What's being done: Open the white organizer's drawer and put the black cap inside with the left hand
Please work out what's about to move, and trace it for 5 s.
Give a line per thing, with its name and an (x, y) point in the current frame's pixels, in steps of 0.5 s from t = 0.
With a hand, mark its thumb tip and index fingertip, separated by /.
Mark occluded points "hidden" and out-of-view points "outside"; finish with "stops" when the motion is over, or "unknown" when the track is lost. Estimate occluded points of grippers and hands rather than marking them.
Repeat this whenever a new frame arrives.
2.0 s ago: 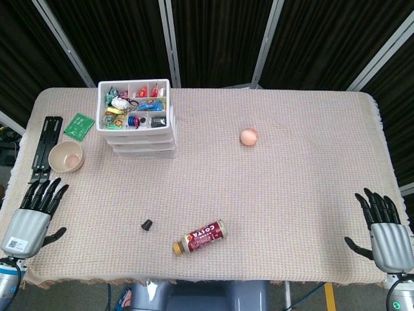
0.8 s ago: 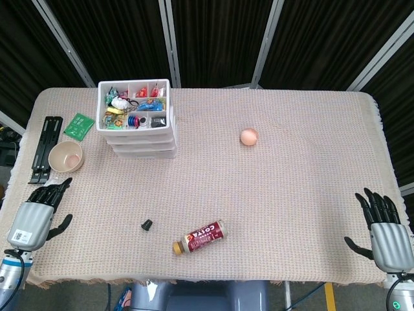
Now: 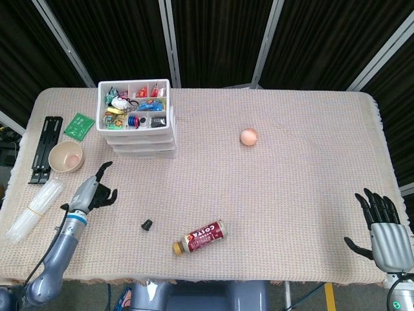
left robot hand: (116, 190)/(112, 162) (144, 183)/(139, 161) (148, 179)/(141, 159) (153, 176)/(145, 159) (154, 173)/(146, 157) (158, 172)/(150, 157) (161, 170)/(155, 156) (164, 170)/(158, 156) (165, 175)/(160, 161) (158, 185)/(158, 171) (143, 178)/(146, 161)

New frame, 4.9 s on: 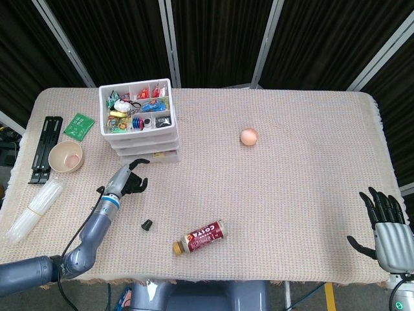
translucent plastic drawer: (149, 150) (149, 150) (149, 150) (149, 151) (148, 159) (148, 163) stops
left robot hand: (146, 179)/(149, 162) (133, 174)/(136, 157) (133, 176)/(136, 159) (135, 178)/(137, 161) (130, 186)/(134, 170) (128, 193)/(132, 176) (133, 202)/(138, 179) (136, 223)/(146, 197) (138, 234)/(149, 213) (141, 233)/(153, 213) (142, 232)/(151, 217)

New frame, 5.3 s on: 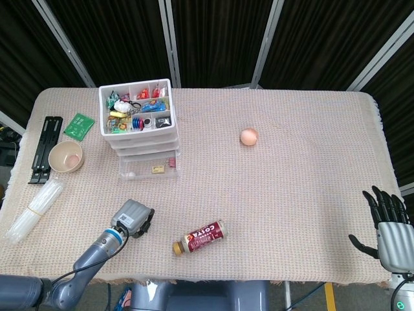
black cap: (146, 225) (146, 219) (144, 186) (145, 171) (145, 170) (145, 170) (145, 170) (145, 170) (144, 168) (144, 165) (145, 157)
translucent plastic drawer: (148, 163) (148, 163) (148, 163) (148, 163) (148, 163) (148, 163) (148, 163) (148, 163) (148, 163) (148, 160) (148, 153)
left robot hand: (143, 231)/(149, 220) (144, 225)/(149, 213) (141, 193)/(146, 180) (142, 174)/(147, 158) (142, 172)/(149, 155) (142, 173)/(152, 167) (142, 174)/(152, 179) (141, 176)/(150, 181) (143, 177)/(151, 182) (144, 173)/(152, 178) (140, 165)/(148, 169)

